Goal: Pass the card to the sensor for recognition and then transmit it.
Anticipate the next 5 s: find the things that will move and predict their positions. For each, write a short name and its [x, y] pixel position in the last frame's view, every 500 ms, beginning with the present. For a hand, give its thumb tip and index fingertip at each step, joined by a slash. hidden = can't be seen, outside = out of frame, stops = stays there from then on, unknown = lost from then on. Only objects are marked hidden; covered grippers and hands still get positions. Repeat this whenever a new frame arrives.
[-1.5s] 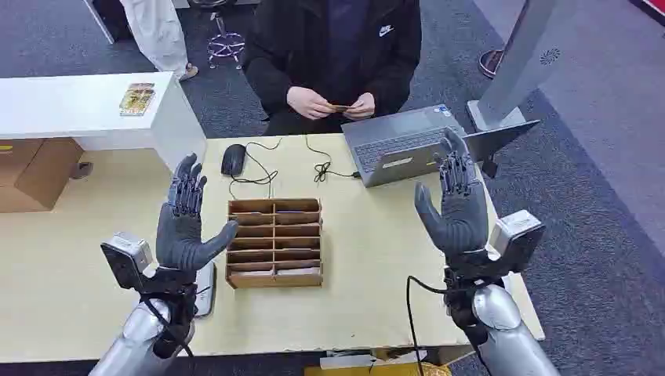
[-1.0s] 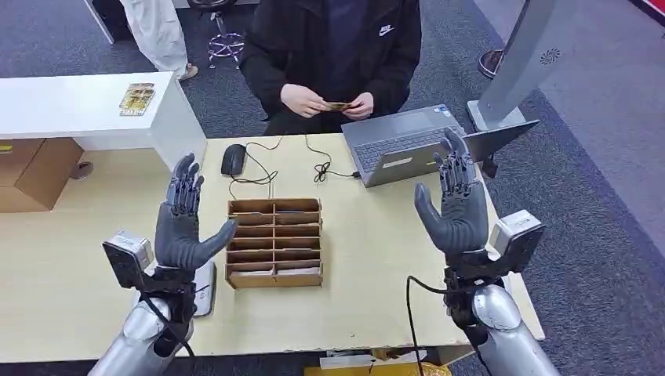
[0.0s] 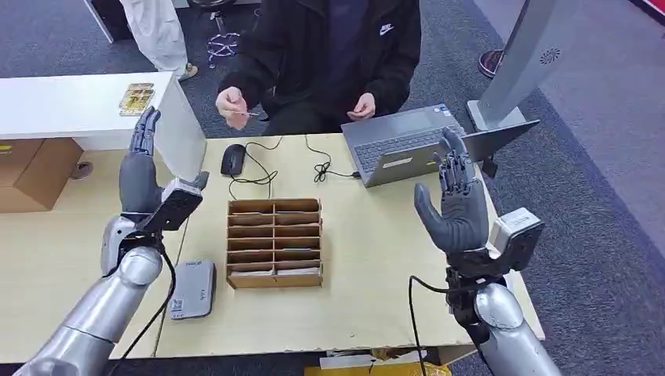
yellow patterned card: [246, 113] [220, 129] [193, 144] [182, 146] [185, 146] [194, 160] [201, 168] [198, 171] [190, 190] [184, 211] [178, 226]
left robot hand: [206, 175]/[157, 110] [194, 168]/[165, 108] [181, 162]/[173, 106] [172, 152]/[172, 119] [173, 150]/[173, 137] [184, 162]/[186, 149] [188, 168]/[190, 155] [185, 174]/[181, 160] [178, 199]/[166, 186] [173, 222]/[155, 212] [170, 238]/[149, 233]
right robot hand: [419, 185]/[445, 129] [419, 185]/[444, 129] [420, 186]/[444, 129] [420, 187]/[445, 129] [421, 188]/[447, 129] [429, 188]/[455, 130] [437, 188]/[466, 130] [441, 185]/[472, 129] [447, 183]/[481, 129] [445, 183]/[479, 132] [434, 183]/[469, 133]
human hand on the left: [241, 109]/[242, 114] [222, 122]/[223, 129] [203, 136]/[203, 143] [192, 139]/[192, 147] [193, 137]/[192, 148] [222, 135]/[223, 145] [253, 129]/[254, 139] [250, 134]/[240, 148] [250, 147]/[234, 160] [250, 152]/[231, 165] [251, 154]/[231, 166]

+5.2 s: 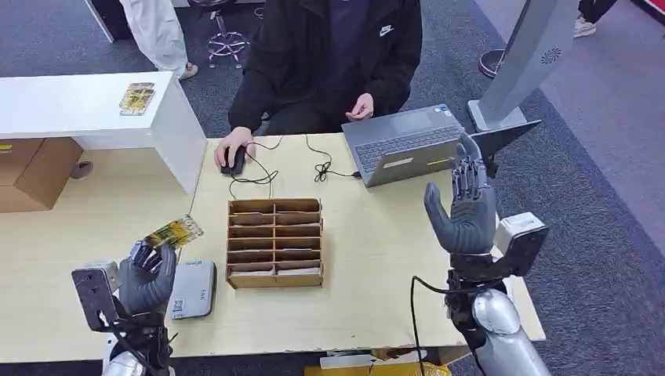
yellow patterned card: [173, 234] [183, 247] [192, 261] [191, 267] [185, 277] [173, 289] [160, 301] [146, 292] [142, 286] [153, 286] [160, 288]
left robot hand: [167, 247]/[146, 242] [176, 259]/[156, 255] [184, 271]/[166, 267] [182, 278]/[164, 272] [177, 288]/[160, 280] [165, 301]/[148, 294] [151, 314]/[135, 307] [136, 304]/[121, 296] [131, 298]/[118, 289] [143, 296]/[129, 288] [150, 297]/[137, 287]
right robot hand: [430, 184]/[462, 134] [427, 185]/[458, 136] [424, 186]/[455, 137] [423, 187]/[454, 137] [421, 188]/[452, 137] [421, 188]/[450, 137] [421, 188]/[450, 137] [419, 189]/[447, 138] [417, 189]/[445, 139] [415, 189]/[443, 138] [412, 189]/[438, 136]

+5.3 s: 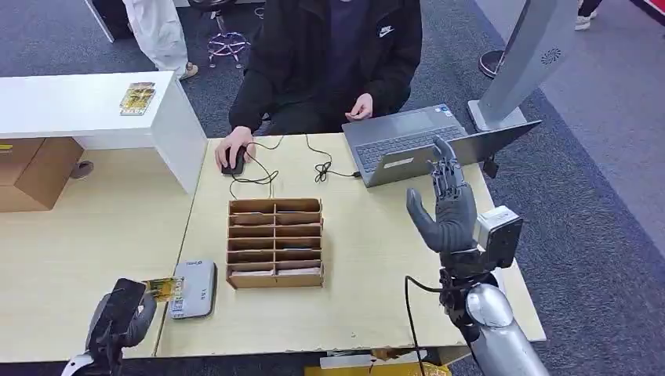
yellow patterned card: [162, 289] [171, 292] [178, 294] [178, 298] [178, 299] [170, 261] [162, 222] [154, 184] [176, 163] [198, 141] [215, 120]
left robot hand: [151, 297]/[139, 287] [158, 299]/[149, 288] [164, 300]/[155, 287] [164, 302]/[156, 289] [164, 303]/[156, 290] [157, 267]/[148, 254] [150, 230]/[139, 218] [142, 193]/[131, 182] [162, 171]/[157, 159] [182, 149]/[182, 136] [198, 142]/[204, 118]
right robot hand: [410, 189]/[435, 136] [407, 190]/[431, 137] [404, 191]/[427, 137] [401, 192]/[423, 137] [399, 193]/[420, 137] [400, 193]/[421, 138] [401, 192]/[423, 138] [402, 191]/[424, 139] [399, 193]/[420, 140] [395, 194]/[416, 142] [393, 197]/[413, 144]
human hand on the left: [251, 155]/[233, 167] [251, 155]/[233, 167] [251, 155]/[233, 167] [251, 155]/[233, 167] [251, 155]/[233, 167] [251, 155]/[233, 167] [251, 155]/[233, 167] [251, 155]/[233, 166] [235, 143]/[223, 154] [218, 131]/[214, 141] [209, 115]/[211, 125]

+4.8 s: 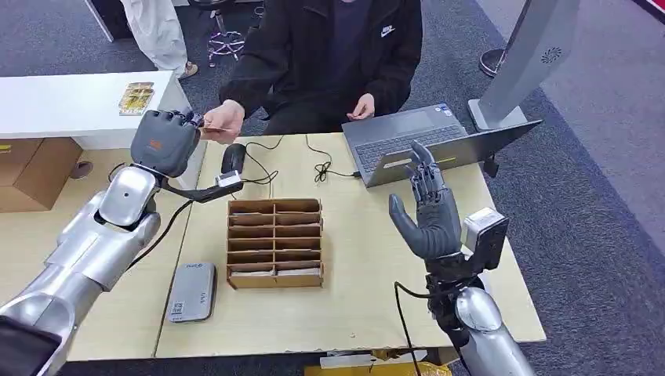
yellow patterned card: [211, 129] [220, 106] [216, 86] [159, 78] [141, 86] [137, 91] stops
left robot hand: [194, 136]/[197, 123] [204, 150]/[214, 112] [216, 165]/[233, 105] [239, 179]/[258, 116] [249, 204]/[268, 140] [247, 218]/[266, 154] [242, 220]/[259, 159] [237, 220]/[251, 169] [234, 220]/[245, 179] [234, 222]/[243, 182] [236, 220]/[245, 185]
right robot hand: [393, 195]/[414, 142] [393, 200]/[412, 146] [395, 204]/[413, 149] [403, 208]/[426, 154] [409, 207]/[432, 154] [411, 207]/[436, 154] [412, 207]/[436, 154] [412, 207]/[436, 154] [411, 206]/[435, 153] stops
human hand on the left: [208, 124]/[208, 134] [211, 102]/[216, 110] [205, 82]/[211, 88] [161, 69]/[148, 69] [143, 77]/[125, 78] [137, 76]/[122, 79] [190, 85]/[180, 90] [235, 122]/[223, 131] [247, 152]/[231, 164] [249, 152]/[233, 165] [244, 147]/[231, 162]

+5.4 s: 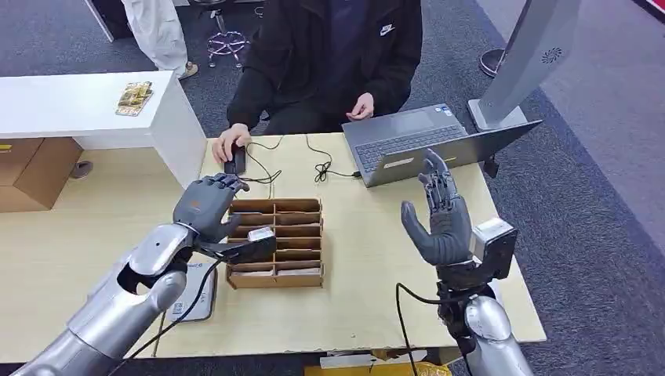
pale key card: [250, 216] [250, 216] [250, 216] [250, 216] [250, 216] [250, 216] [250, 217] [250, 218] [245, 213] [236, 203] [227, 184]
left robot hand: [238, 218]/[247, 187] [241, 219]/[251, 183] [244, 220]/[255, 180] [246, 222]/[257, 183] [248, 223]/[259, 187] [251, 224]/[261, 190] [252, 222]/[259, 197] [253, 220]/[258, 203] [248, 214]/[251, 201] [238, 204]/[239, 189] [229, 189]/[228, 173]
human hand on the left: [241, 143]/[230, 160] [231, 140]/[224, 153] [222, 137]/[220, 148] stops

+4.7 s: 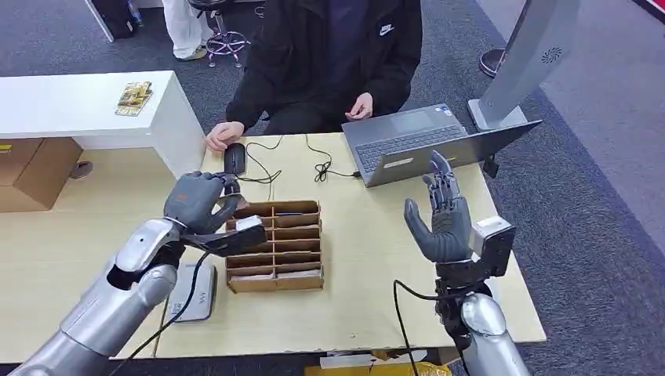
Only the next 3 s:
pale key card: [233, 198] [223, 175] [216, 156] [214, 142] [221, 129] [242, 116] [264, 103]
left robot hand: [235, 199]/[234, 184] [226, 183]/[224, 166] [218, 167]/[217, 150] [212, 152]/[213, 137] [214, 149]/[214, 126] [225, 163]/[220, 118] [237, 177]/[227, 111]
human hand on the left: [222, 137]/[220, 149] [220, 137]/[218, 148] [216, 134]/[215, 146] [210, 127]/[214, 142] [215, 119]/[221, 135] [235, 109]/[240, 121] [255, 100]/[260, 107]

